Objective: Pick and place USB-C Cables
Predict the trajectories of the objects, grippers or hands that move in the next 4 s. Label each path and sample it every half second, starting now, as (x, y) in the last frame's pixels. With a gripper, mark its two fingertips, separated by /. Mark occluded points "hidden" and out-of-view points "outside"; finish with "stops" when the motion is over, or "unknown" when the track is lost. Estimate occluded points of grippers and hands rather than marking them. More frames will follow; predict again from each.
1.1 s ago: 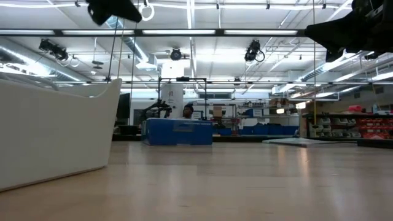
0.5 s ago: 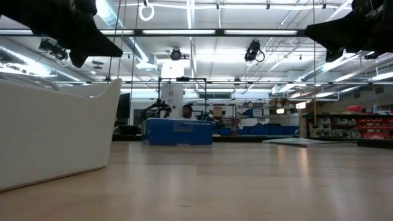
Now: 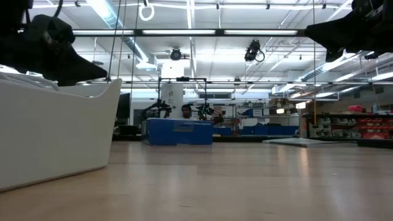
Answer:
left gripper: (107, 72)/(106, 76) (102, 43)/(101, 47) stops
right gripper: (306, 29)/(305, 34) (306, 29)/(305, 34) (305, 47)/(305, 50) (305, 58)/(305, 61) (305, 60)/(305, 63) stops

